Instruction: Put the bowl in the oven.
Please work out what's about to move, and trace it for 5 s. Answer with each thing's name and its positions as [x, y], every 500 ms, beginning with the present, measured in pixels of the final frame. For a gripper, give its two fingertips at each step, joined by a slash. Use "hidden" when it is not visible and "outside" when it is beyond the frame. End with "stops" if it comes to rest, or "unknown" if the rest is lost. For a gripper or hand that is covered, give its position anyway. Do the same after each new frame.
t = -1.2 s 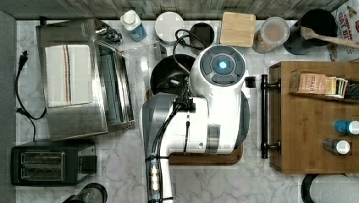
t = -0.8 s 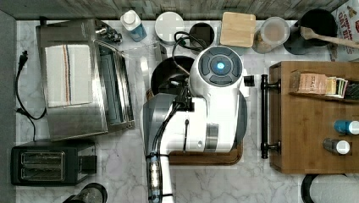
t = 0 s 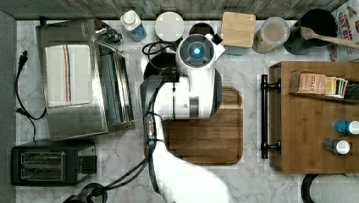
black bowl: [167, 76] [142, 81] [121, 81] hidden hidden hidden [96, 90] stops
gripper: [194, 75]/[189, 75] [169, 74]/[164, 75] [145, 80]/[141, 81] [120, 84]/[116, 85] [115, 80]/[111, 80] [129, 84]/[114, 83] [138, 84]/[117, 80] [147, 76]/[126, 70] [152, 67]/[129, 61] stops

